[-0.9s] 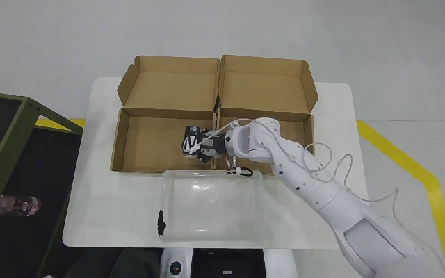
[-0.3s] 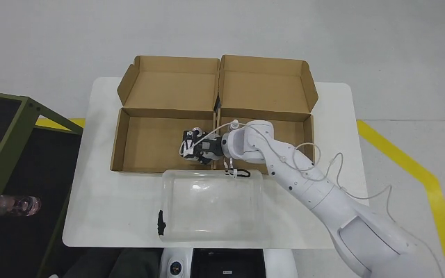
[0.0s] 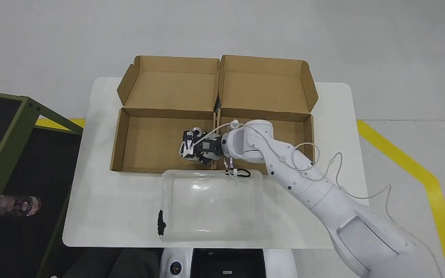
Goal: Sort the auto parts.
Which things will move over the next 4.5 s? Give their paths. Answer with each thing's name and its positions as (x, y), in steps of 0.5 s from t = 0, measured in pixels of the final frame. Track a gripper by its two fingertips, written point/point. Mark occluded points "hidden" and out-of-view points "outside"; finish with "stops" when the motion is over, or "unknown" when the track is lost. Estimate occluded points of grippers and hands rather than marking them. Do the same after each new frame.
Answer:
robot's right gripper: (189, 159)/(191, 140) (191, 161)/(192, 140) (187, 159)/(189, 133) (185, 153)/(188, 121) (204, 161)/(213, 121) (236, 166)/(252, 127) (266, 168)/(292, 130) (288, 179)/(323, 143) (299, 182)/(336, 148) (299, 182)/(336, 148)

